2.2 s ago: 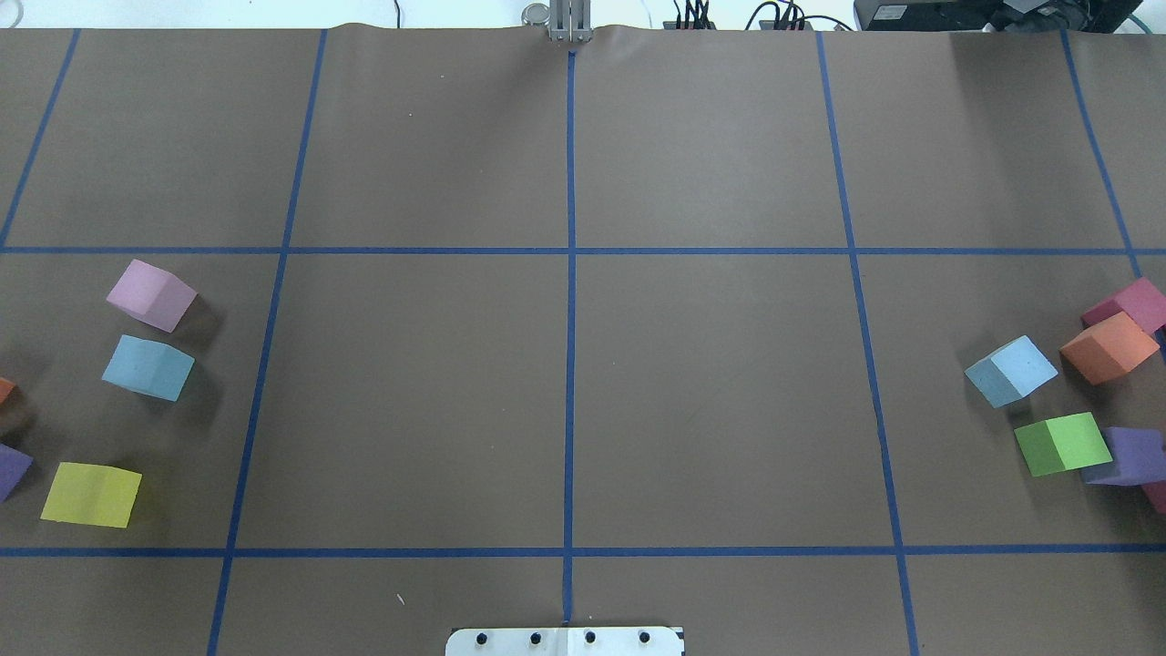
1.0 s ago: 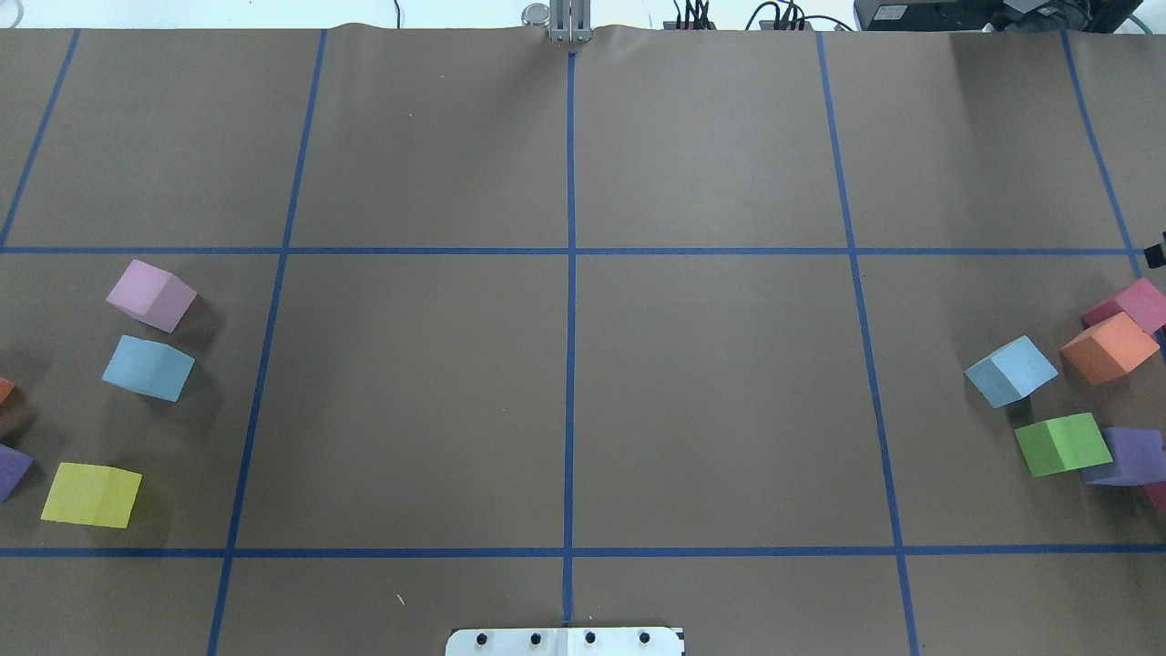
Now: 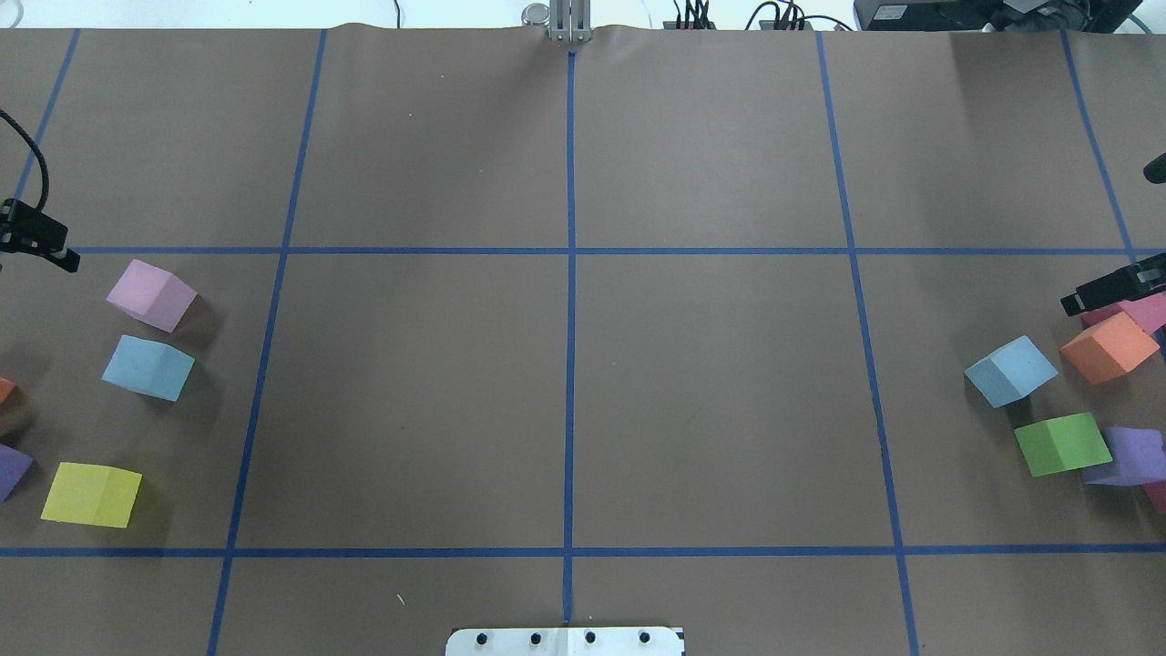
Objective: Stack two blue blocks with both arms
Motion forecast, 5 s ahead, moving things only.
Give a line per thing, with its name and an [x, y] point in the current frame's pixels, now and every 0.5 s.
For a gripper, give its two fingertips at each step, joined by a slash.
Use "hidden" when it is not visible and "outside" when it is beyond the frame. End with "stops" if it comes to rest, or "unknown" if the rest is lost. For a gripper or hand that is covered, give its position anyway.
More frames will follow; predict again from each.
robot's left gripper: [0, 273]/[73, 265] [28, 291]/[98, 286] stops
robot's right gripper: [1067, 308]/[1128, 289] [1034, 323]/[1097, 308] [1019, 331]/[1083, 315] [1002, 349]/[1061, 326] [990, 362]/[1046, 337] [994, 368]/[1049, 342] [988, 372]/[1041, 346] [978, 371]/[1028, 346] [979, 370]/[1018, 349] [981, 366]/[1013, 349] [975, 362]/[1005, 346]

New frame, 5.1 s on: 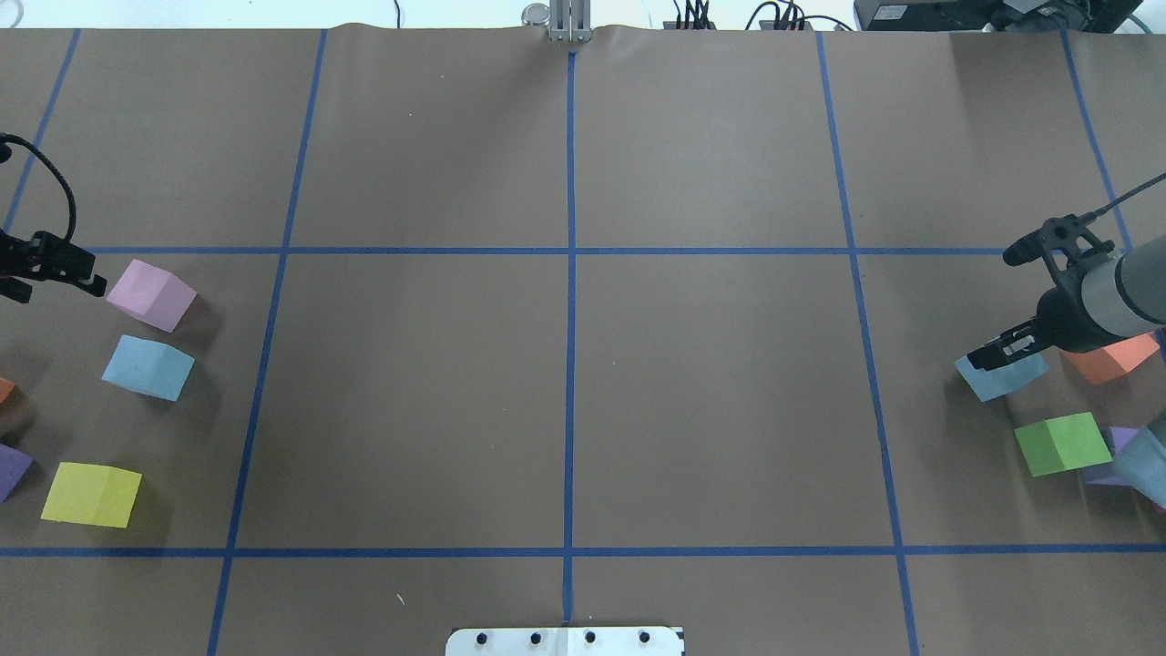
light blue block: [1002, 366] [947, 342] [805, 354] [729, 367] [696, 387] [668, 401] [637, 398] [595, 381] [585, 363] [577, 350] [574, 352]
light blue block: [148, 368] [148, 368] [148, 368] [148, 368] [148, 368] [148, 368] [150, 368] [157, 366] [163, 362] [173, 356] [199, 344]
robot's left gripper: [30, 294]/[99, 289] [39, 295]/[108, 294] [84, 316]/[151, 322] [98, 326]/[163, 337] [100, 335]/[164, 348] [110, 346]/[171, 358] [133, 351]/[179, 359] [145, 349]/[180, 356] [149, 345]/[184, 352] [157, 339]/[195, 345] [177, 329]/[216, 332]
robot's right gripper: [973, 360]/[1004, 344] [920, 329]/[956, 315] [775, 339]/[816, 332] [697, 350]/[741, 347] [662, 372]/[707, 373] [643, 384]/[687, 385] [621, 387]/[663, 389] [575, 365]/[616, 368] [569, 350]/[610, 353] [555, 333]/[595, 337] [546, 332]/[604, 337]

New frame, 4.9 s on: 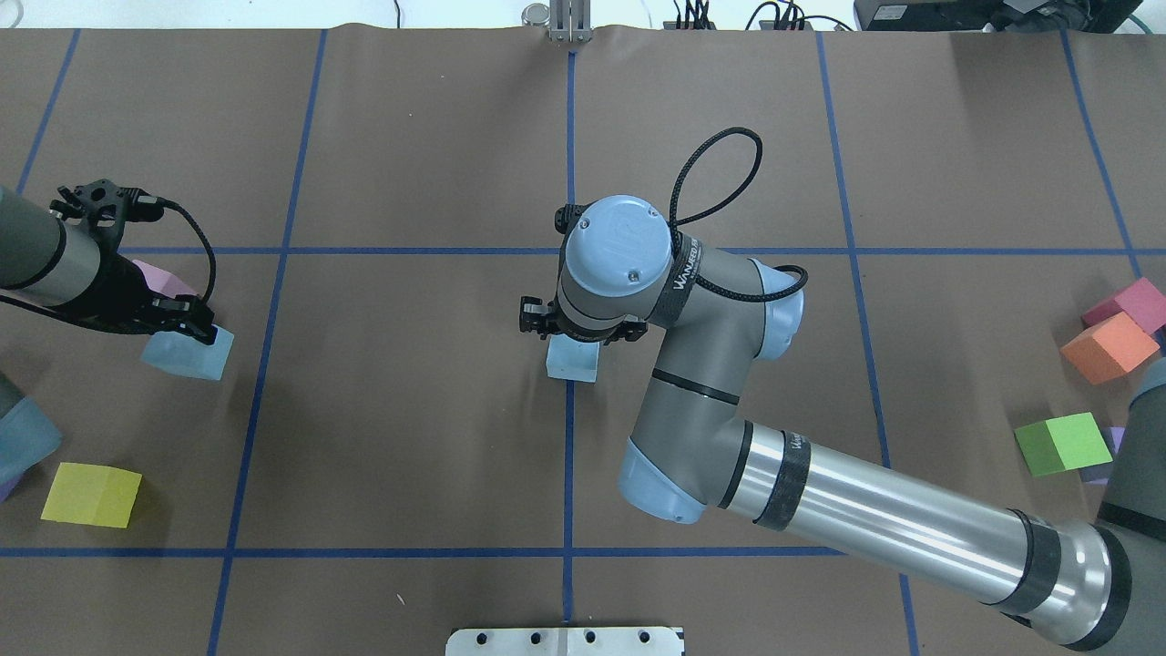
light blue block: [188, 348] [264, 322] [340, 296] [415, 291] [484, 298] [538, 318] [568, 332] stops
robot's left gripper: [173, 332]/[212, 335] [237, 292]/[278, 292] [319, 275]/[360, 275] [407, 272]/[449, 273] [467, 277]/[508, 278] [520, 305]/[562, 306] [551, 320]/[592, 320] [552, 320]/[593, 321] [545, 318]/[591, 319] [533, 309]/[604, 309] [509, 273]/[583, 275]
robot's right gripper: [548, 333]/[602, 337] [543, 314]/[612, 321] [602, 277]/[670, 282] [678, 239]/[745, 238] [705, 234]/[771, 232] [719, 234]/[786, 232] [725, 233]/[791, 231] [726, 234]/[792, 231] [726, 234]/[792, 231] [727, 234]/[792, 231] [760, 231]/[827, 228]

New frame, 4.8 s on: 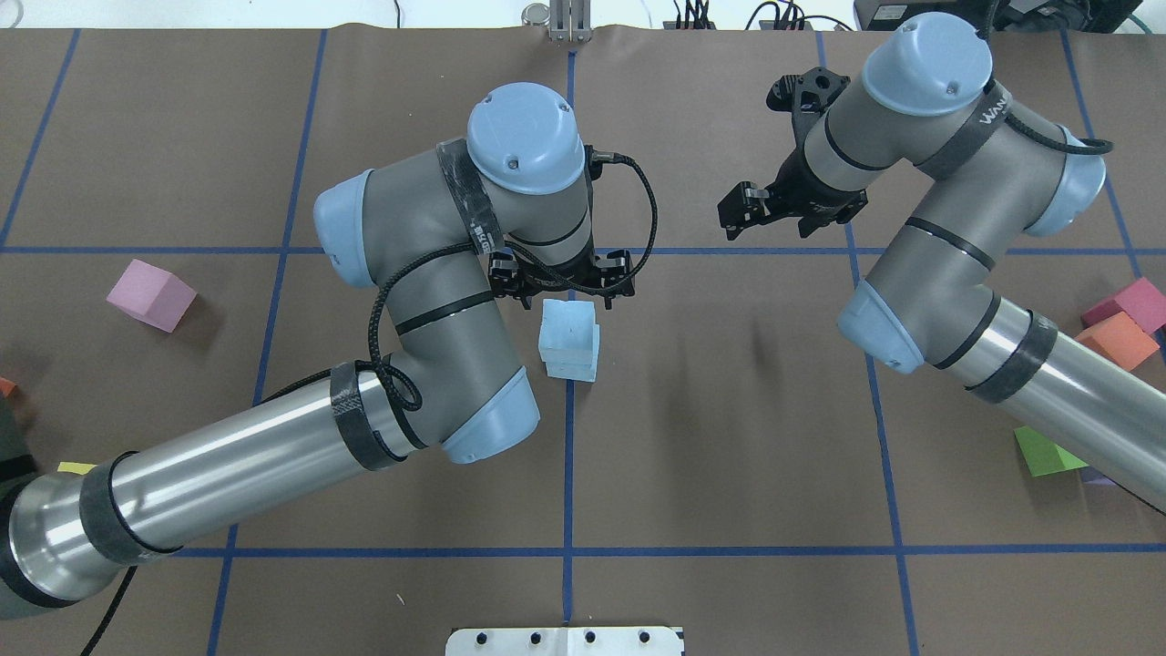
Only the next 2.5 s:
robot's left gripper: [529, 298]/[602, 298] [436, 221]/[512, 227] [191, 127]/[268, 148] outside outside outside
robot's right gripper: [734, 234]/[800, 231] [820, 209]/[886, 201] [927, 150]/[997, 142] [1100, 156]/outside outside outside

